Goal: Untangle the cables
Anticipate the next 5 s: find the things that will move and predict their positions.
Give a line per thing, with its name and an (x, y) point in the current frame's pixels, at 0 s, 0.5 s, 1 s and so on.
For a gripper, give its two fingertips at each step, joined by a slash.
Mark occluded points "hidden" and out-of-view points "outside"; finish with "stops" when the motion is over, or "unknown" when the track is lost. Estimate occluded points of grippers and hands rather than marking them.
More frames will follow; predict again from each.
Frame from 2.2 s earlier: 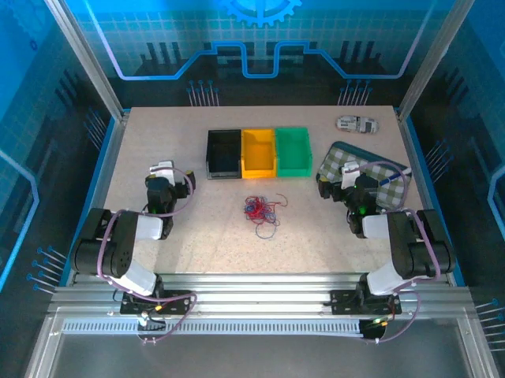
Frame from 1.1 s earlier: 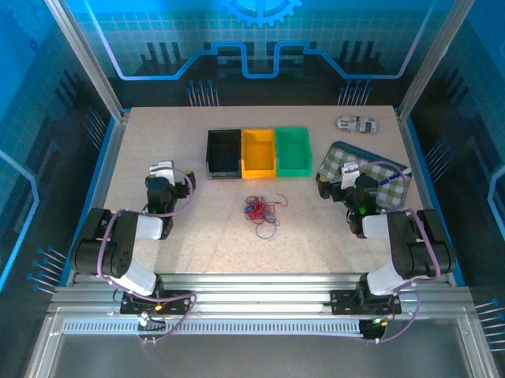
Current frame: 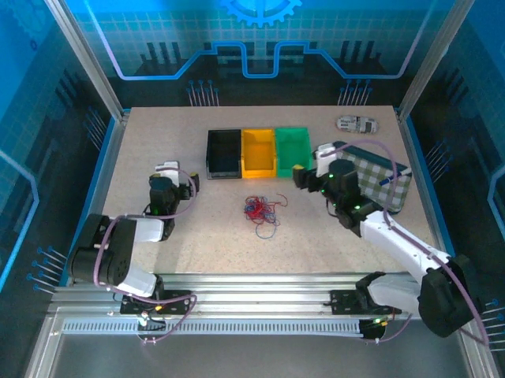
red cable: (265, 206) (265, 206) (265, 206) (265, 206) (266, 207) (267, 205) (275, 199) (287, 195) (289, 197) (292, 200) (304, 199)
thin orange-red cable: (258, 209) (258, 209) (258, 209) (258, 209) (258, 209) (259, 209) (260, 205) (261, 201) (258, 199) (256, 197) (251, 199)
red cable: (255, 206) (255, 206) (255, 206) (255, 206) (255, 206) (256, 206) (256, 204) (253, 202) (247, 202) (240, 202) (233, 202)
red cable: (256, 212) (256, 212) (256, 212) (256, 212) (256, 212) (256, 211) (255, 208) (252, 206) (245, 207) (239, 207) (232, 206)
light blue cable: (264, 220) (264, 220) (264, 220) (264, 220) (264, 219) (265, 218) (268, 213) (271, 207) (264, 204) (257, 200) (250, 199)
dark purple cable: (259, 210) (259, 210) (259, 210) (259, 210) (260, 211) (261, 211) (262, 208) (261, 205) (254, 204) (248, 204) (241, 203)
robot's left gripper: (164, 174)/(191, 174) (198, 167)/(224, 164) (225, 196)/(248, 197) (237, 199)/(255, 202) (243, 200)/(260, 204) (248, 198)/(261, 201) (255, 196)/(256, 197) (250, 196)/(250, 196) (239, 197)/(239, 197) stops
robot's right gripper: (298, 166)/(320, 160) (274, 202)/(292, 196) (274, 197)/(285, 195) (276, 200)/(286, 199) (276, 206)/(284, 205) (280, 204)/(280, 204) (299, 190)/(299, 190) (326, 187)/(326, 187) (320, 194)/(332, 197) (303, 185)/(317, 186) (284, 203)/(297, 203)

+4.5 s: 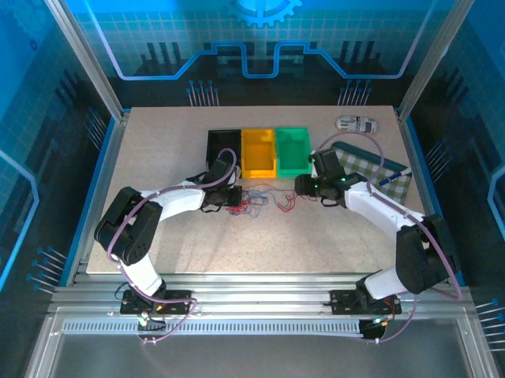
red cable: (292, 200) (305, 199) (319, 197) (318, 186) (297, 161) (285, 147) (285, 149) (286, 151) (280, 152) (288, 149) (290, 150)
thin orange-red cable: (256, 197) (250, 199) (245, 200) (244, 201) (250, 201) stops
red cable: (240, 202) (232, 202) (225, 202) (225, 201) (236, 198) (242, 197) stops
red cable: (238, 207) (231, 206) (224, 205) (223, 204) (234, 202) (240, 201) stops
light blue cable: (256, 200) (250, 199) (244, 198) (244, 198) (254, 200) (260, 201) stops
dark purple cable: (248, 204) (240, 203) (233, 202) (232, 200) (242, 199) (248, 198) stops
robot's left gripper: (236, 197)/(236, 197) (236, 197)/(236, 197) (229, 195)/(229, 195) (206, 196)/(206, 196) (237, 191)/(237, 191) stops
robot's right gripper: (299, 185)/(314, 185) (284, 203)/(296, 203) (293, 199)/(294, 199) (347, 190)/(348, 190) (300, 143)/(302, 143) (277, 142)/(278, 143) (280, 131)/(282, 131) (288, 143)/(290, 142) (279, 147)/(281, 146) (288, 143)/(290, 142) (296, 146)/(302, 146)

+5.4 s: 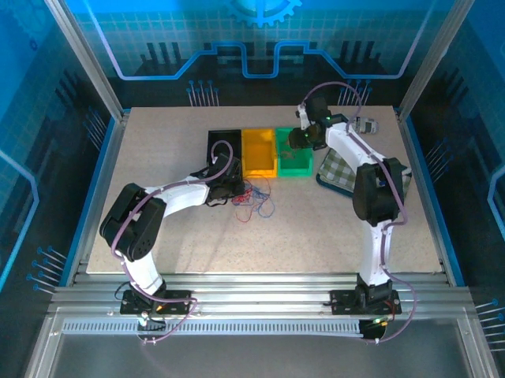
thin orange-red cable: (252, 200) (252, 200) (252, 200) (257, 198) (261, 196) (267, 190) (288, 166) (323, 135) (315, 121) (302, 119) (290, 116)
robot's left gripper: (238, 188)/(238, 188) (238, 187)/(238, 187) (239, 187)/(239, 187) (239, 188)/(239, 188) (233, 189)/(244, 188) (235, 194)/(244, 193) (235, 194)/(248, 193) (236, 194)/(243, 194) (239, 194)/(239, 194) stops
robot's right gripper: (293, 142)/(304, 141) (288, 156)/(299, 154) (265, 187)/(275, 185) (269, 187)/(273, 186) (280, 186)/(280, 186) (291, 164)/(291, 164) (316, 140)/(316, 140) (352, 110)/(352, 110) (332, 107)/(332, 107) (310, 107)/(310, 107) (303, 94)/(303, 94)

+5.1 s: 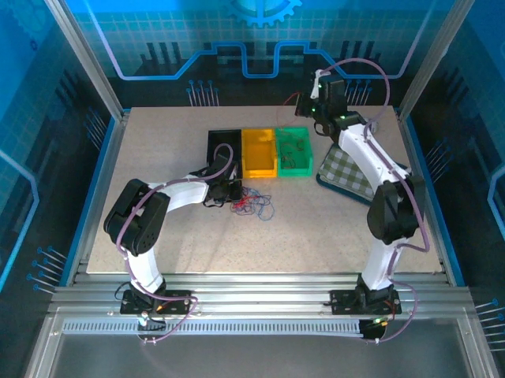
thin orange-red cable: (287, 115) (289, 134) (294, 143) (287, 117) (286, 125) (293, 137) (294, 146) (291, 150) stops
robot's left gripper: (237, 195)/(237, 195) (237, 194)/(237, 194) (238, 193)/(238, 193) (238, 193)/(238, 193) (238, 194)/(238, 194) (238, 194)/(238, 194) (239, 193)/(239, 193) (239, 193)/(239, 193) (239, 193)/(239, 193) (240, 192)/(240, 192) (237, 192)/(249, 191)
robot's right gripper: (301, 99)/(301, 99) (315, 117)/(315, 117) (310, 124)/(310, 124) (308, 90)/(308, 90) (298, 107)/(298, 107) (321, 118)/(321, 118) (307, 130)/(307, 130) (293, 136)/(293, 136) (290, 145)/(291, 145) (290, 132)/(300, 132) (278, 156)/(289, 155)

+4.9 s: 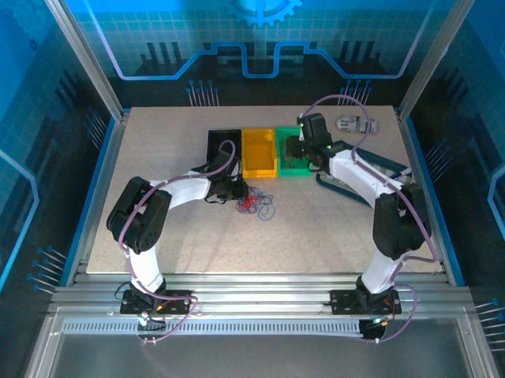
red cable: (248, 199) (247, 199) (247, 199) (247, 199) (249, 199) (257, 195) (264, 187) (267, 185) (283, 185) (307, 187) (313, 186)
red cable: (246, 205) (246, 205) (246, 206) (246, 206) (248, 205) (255, 203) (260, 198) (262, 193) (257, 192) (248, 196) (246, 206)
light blue cable: (263, 206) (263, 206) (263, 206) (263, 206) (264, 206) (269, 207) (271, 205) (273, 202) (278, 199) (286, 196) (290, 194)
dark purple cable: (252, 202) (252, 202) (252, 202) (252, 202) (253, 202) (260, 202) (266, 200) (269, 198) (264, 196) (254, 194) (247, 198)
robot's left gripper: (240, 193)/(244, 193) (224, 182)/(241, 177) (221, 187)/(236, 182) (221, 193)/(235, 188) (222, 194)/(236, 191) (232, 203)/(247, 202) (241, 201)/(256, 203) (250, 199)/(256, 199) (254, 196)/(254, 196) (232, 197)/(232, 197) (226, 201)/(237, 201)
robot's right gripper: (291, 145)/(302, 144) (254, 183)/(263, 181) (250, 184)/(256, 183) (251, 189)/(256, 188) (255, 193)/(255, 193) (263, 188)/(263, 188) (268, 179)/(268, 179) (267, 181)/(267, 181) (291, 176)/(291, 176) (330, 178)/(330, 178) (330, 172)/(330, 172)

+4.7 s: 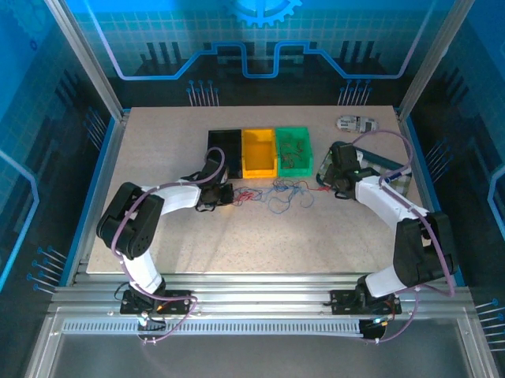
red cable: (317, 187) (311, 184) (305, 185) (305, 183) (328, 169) (329, 154) (305, 146) (292, 148) (289, 150) stops
red cable: (244, 197) (248, 213) (248, 213) (248, 213) (235, 218) (226, 221) stops
light blue cable: (289, 195) (290, 194) (290, 195) (289, 195) (278, 202) (271, 205) (266, 198) stops
dark purple cable: (250, 194) (245, 200) (245, 201) (245, 201) (229, 210) (218, 215) stops
robot's left gripper: (227, 198)/(227, 198) (224, 189)/(240, 190) (273, 178)/(288, 186) (282, 186)/(288, 189) (258, 198)/(258, 198) (244, 198)/(244, 198) (248, 179)/(248, 179) (243, 172)/(243, 172) stops
robot's right gripper: (338, 178)/(338, 178) (325, 171)/(325, 171) (316, 173)/(316, 173) (317, 172)/(317, 172) (355, 161)/(355, 161) (359, 158)/(359, 158) (326, 131)/(326, 131) (304, 129)/(304, 129) (296, 147)/(296, 147) (293, 144)/(301, 143) (291, 142)/(302, 142)

